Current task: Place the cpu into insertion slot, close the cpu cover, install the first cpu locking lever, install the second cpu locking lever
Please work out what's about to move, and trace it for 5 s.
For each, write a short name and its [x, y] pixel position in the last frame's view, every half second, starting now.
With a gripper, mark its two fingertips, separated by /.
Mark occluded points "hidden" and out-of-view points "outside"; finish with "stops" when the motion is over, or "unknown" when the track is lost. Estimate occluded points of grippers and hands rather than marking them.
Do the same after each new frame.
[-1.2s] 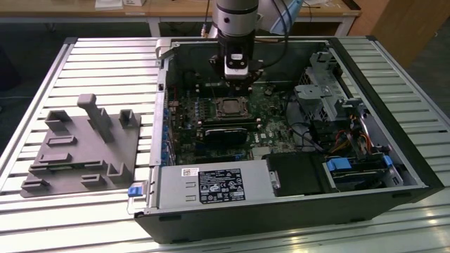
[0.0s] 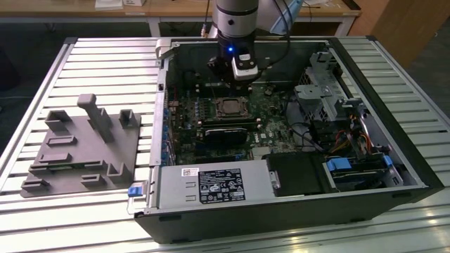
gripper: [234, 98]/[234, 98] [234, 98]/[234, 97] [234, 97]/[234, 97] [234, 98]/[233, 98] [233, 98]/[233, 98] [229, 98]/[229, 98] [223, 98]/[223, 98] [218, 99]/[218, 99] [214, 99]/[213, 99] [210, 99]/[210, 99] [209, 98]/[209, 98]

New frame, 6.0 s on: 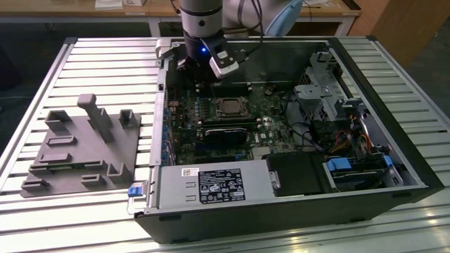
first metal CPU locking lever: [212, 93] [213, 93] [213, 92] [213, 92] [215, 91] [218, 91] [222, 92] [226, 93] stops
gripper: [209, 95]/[209, 95] [208, 93]/[208, 93] [207, 89]/[207, 89] [207, 88]/[207, 88] [211, 88]/[210, 88] [218, 88]/[218, 88] [221, 88]/[221, 88] [222, 88]/[222, 88] [226, 88]/[225, 88] stops

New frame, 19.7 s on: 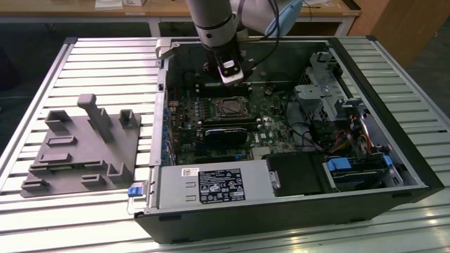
gripper: [234, 93]/[234, 93] [232, 95]/[232, 95] [231, 98]/[231, 98] [231, 101]/[231, 101] [231, 104]/[231, 104] [231, 106]/[231, 106] [231, 106]/[231, 106] [232, 106]/[231, 106] [232, 104]/[232, 104] stops

